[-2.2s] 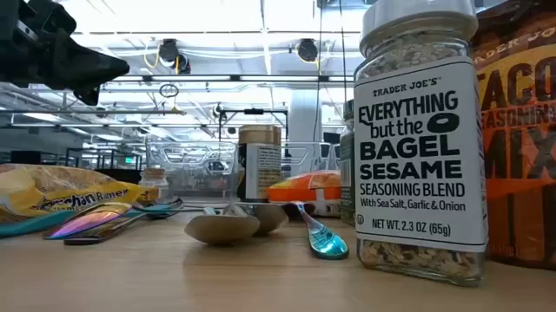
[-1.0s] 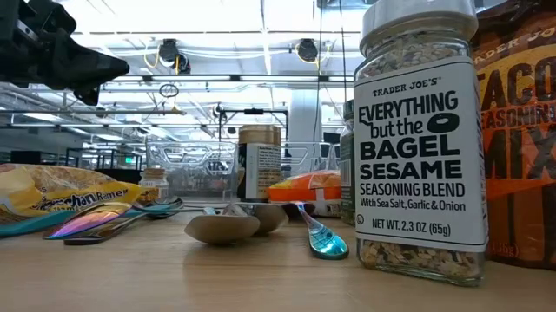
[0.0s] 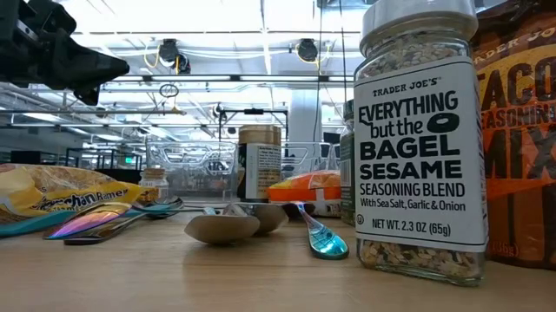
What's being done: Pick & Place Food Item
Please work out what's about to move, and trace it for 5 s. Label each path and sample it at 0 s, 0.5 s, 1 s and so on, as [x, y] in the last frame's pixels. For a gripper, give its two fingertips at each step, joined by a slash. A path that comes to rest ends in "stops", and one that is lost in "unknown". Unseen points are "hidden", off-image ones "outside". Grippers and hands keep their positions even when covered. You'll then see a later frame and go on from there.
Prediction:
robot's left gripper: [130, 68]/[127, 65] [130, 68]/[127, 65] [130, 68]/[127, 65] [130, 68]/[127, 65] [130, 68]/[127, 65] [130, 53]/[128, 50] [128, 31]/[126, 26] outside outside outside outside

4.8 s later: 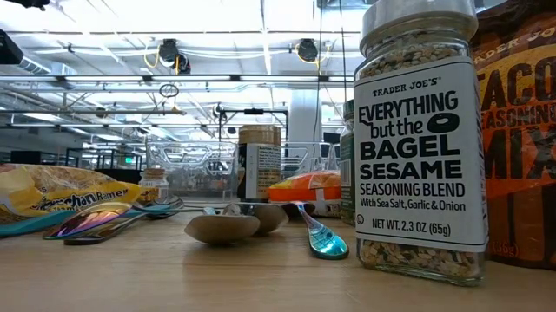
purple-labelled spice bottle: hidden hidden hidden hidden hidden hidden [158, 17] [206, 83] [221, 140] [229, 157] [231, 163]
robot's left gripper: outside outside outside outside outside outside [149, 14]/outside [197, 78]/[208, 71] [214, 129]/[225, 126] [224, 144]/[235, 142] [226, 155]/[237, 153]

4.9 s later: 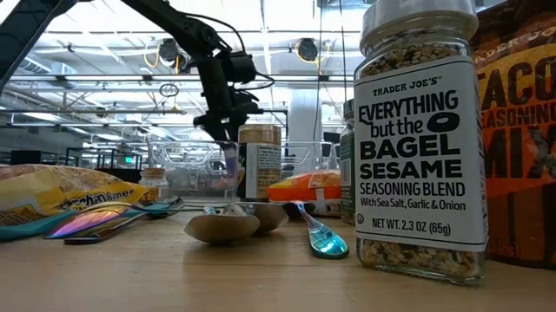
purple-labelled spice bottle: [231, 160] [228, 175] stops
small corked glass jar: [154, 186] [154, 186] [154, 186] [154, 186] [154, 186] [154, 186] [154, 186] [154, 186] [154, 186] [156, 186] [165, 160]
robot's left gripper: [227, 152]/[238, 150] [223, 163]/[234, 162] [219, 157]/[237, 155] [206, 111]/[221, 102] [144, 130]/[163, 119] [139, 160]/[161, 151] [148, 178]/[171, 170] [149, 184]/[168, 179] [150, 184]/[164, 180] [153, 183]/[162, 180] [166, 157]/[171, 151]

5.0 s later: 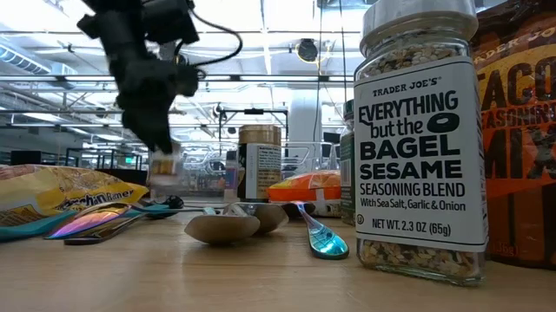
small corked glass jar: [165, 160] [193, 119] [202, 131] [201, 189] [209, 190] stops
gold-lidded spice jar: [259, 168] [259, 168] [259, 168] [259, 168] [259, 168] [259, 168] [259, 168] [258, 168] [257, 168] [257, 168] [248, 148]
robot's left gripper: [166, 157]/[171, 151] [208, 79]/[210, 74] [213, 105]/[216, 104] [204, 123]/[206, 122] [224, 114]/[231, 104] [265, 64]/[268, 42] [275, 125]/[272, 119] [258, 138]/[252, 130] [263, 143]/[258, 136] [269, 148]/[266, 142] [270, 144]/[270, 138]

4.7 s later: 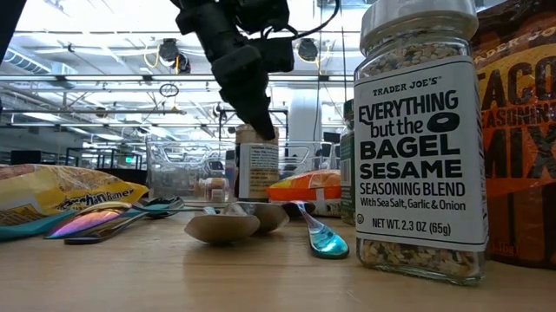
gold-lidded spice jar: [256, 167] [242, 135] [228, 104] [214, 89] [200, 139] [203, 168] [202, 170] [203, 175] stops
robot's left gripper: [272, 143]/[270, 138] [265, 137]/[265, 130] [252, 72]/[251, 61] [216, 73]/[223, 68] [200, 128]/[211, 125] [204, 155]/[216, 153] [204, 152]/[218, 150] [210, 126]/[223, 120] [216, 52]/[221, 38] [171, 44]/[167, 26] [161, 42]/[159, 23]
robot's right gripper: [431, 94]/[422, 105] [431, 94]/[422, 105] [431, 94]/[422, 106] [431, 95]/[422, 106] [431, 95]/[422, 106] [431, 95]/[422, 106] [431, 95]/[422, 106] [431, 95]/[422, 106] [431, 95]/[422, 106] [431, 95]/[422, 106] [436, 64]/[423, 84]

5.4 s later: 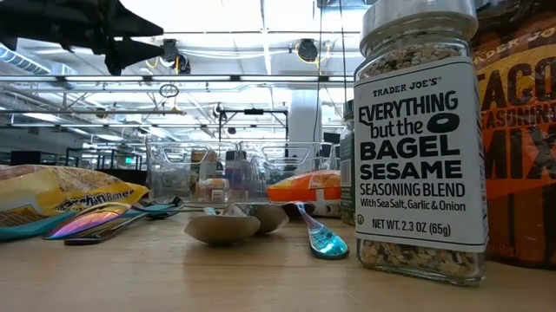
orange-red spice bottle: hidden hidden hidden hidden hidden hidden hidden hidden hidden [378, 29] [352, 43]
robot's left gripper: [167, 53]/[166, 34] [170, 51]/[169, 32] [170, 54]/[169, 34] [170, 54]/[168, 33] [170, 54]/[168, 34] [170, 57]/[167, 36] [170, 57]/[167, 37] [170, 57]/[167, 36] [172, 52]/[169, 31] [221, 50]/[217, 22] [299, 49]/[299, 30]
robot's right gripper: [427, 44]/[417, 72] outside outside outside/[554, 126] outside outside outside/[552, 143] outside/[549, 133] [530, 4]/[491, 38] [391, 0]/[382, 18] [355, 30]/[352, 41]

